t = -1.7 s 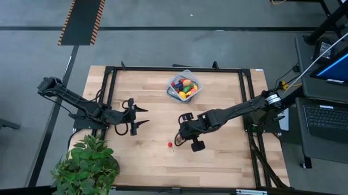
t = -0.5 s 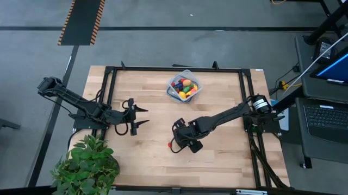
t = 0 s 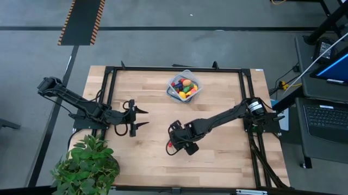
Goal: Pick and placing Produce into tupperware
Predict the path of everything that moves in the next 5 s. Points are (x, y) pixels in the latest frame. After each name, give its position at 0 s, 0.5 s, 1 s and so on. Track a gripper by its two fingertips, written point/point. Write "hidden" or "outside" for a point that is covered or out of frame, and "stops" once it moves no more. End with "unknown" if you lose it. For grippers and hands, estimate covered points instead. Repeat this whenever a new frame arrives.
robot's right gripper: (181, 144)/(176, 136) (181, 144)/(176, 137) (181, 145)/(177, 138) (181, 145)/(178, 139) (182, 143)/(179, 139) (182, 136)/(180, 131) (188, 126)/(187, 120) (195, 120)/(195, 114) (201, 119)/(201, 114) (208, 121)/(207, 116) (212, 116)/(212, 111)

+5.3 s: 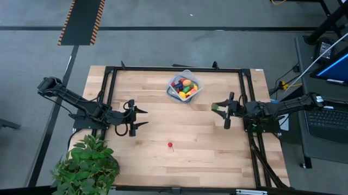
green toy kiwi: (215, 107) (213, 104) (204, 106) (195, 101) (184, 91) hidden hidden hidden hidden hidden hidden
robot's right gripper: (212, 110)/(212, 105) (211, 106)/(212, 102) (202, 111)/(203, 106) (194, 105)/(194, 100) (185, 95)/(184, 91) (181, 89)/(181, 86) (181, 90)/(181, 87) (181, 90)/(181, 87) (181, 91)/(181, 87) (181, 91)/(182, 87) (182, 89)/(182, 86)

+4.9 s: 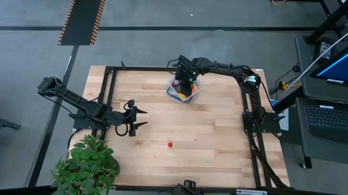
robot's left gripper: (148, 113)/(148, 122) (148, 113)/(148, 122) (148, 112)/(149, 121) (149, 112)/(150, 121) (156, 116)/(156, 125) (166, 122)/(165, 129) (167, 131)/(164, 138) (172, 143)/(168, 149) stops
robot's right gripper: (181, 91)/(182, 87) (185, 90)/(185, 90) (191, 96)/(191, 95) (203, 103)/(203, 103) (211, 111)/(211, 111) (211, 118)/(211, 118) (212, 119)/(212, 119) (212, 119)/(212, 119) (212, 125)/(212, 125) (210, 128)/(210, 128) (210, 128)/(210, 128)

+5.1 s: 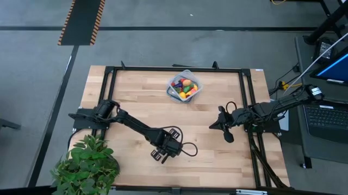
red toy cherry: hidden hidden hidden (154, 120) (150, 118) (148, 119) (149, 115) (152, 109) (166, 102) (178, 93) (183, 84)
robot's left gripper: (171, 143)/(168, 148) (170, 143)/(168, 146) (167, 129)/(165, 132) (157, 120)/(156, 123) (153, 116)/(152, 120) (151, 118)/(150, 121) (151, 115)/(150, 119) (154, 108)/(154, 111) (169, 104)/(169, 107) (181, 93)/(181, 96) (185, 82)/(185, 85)

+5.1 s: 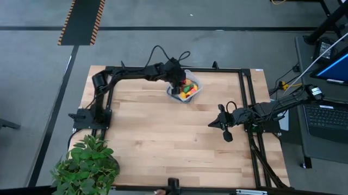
robot's left gripper: (185, 81)/(185, 84) (183, 74)/(183, 77) (183, 75)/(183, 78) (187, 73)/(187, 76) (184, 75)/(184, 78) (183, 77)/(184, 80) (184, 77)/(184, 83) (182, 72)/(183, 79) (181, 75)/(181, 83) (169, 95)/(169, 103) (149, 105)/(148, 113)

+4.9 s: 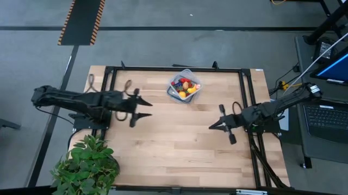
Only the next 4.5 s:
robot's left gripper: (154, 106)/(153, 114) (134, 101)/(134, 109) (133, 103)/(132, 111) (137, 106)/(137, 113) stops
robot's right gripper: (208, 129)/(208, 129) (224, 115)/(224, 115) (221, 118)/(220, 118) (220, 119)/(220, 118) (219, 119)/(219, 119) (218, 118)/(218, 118) (216, 111)/(216, 111) (218, 118)/(218, 118) stops

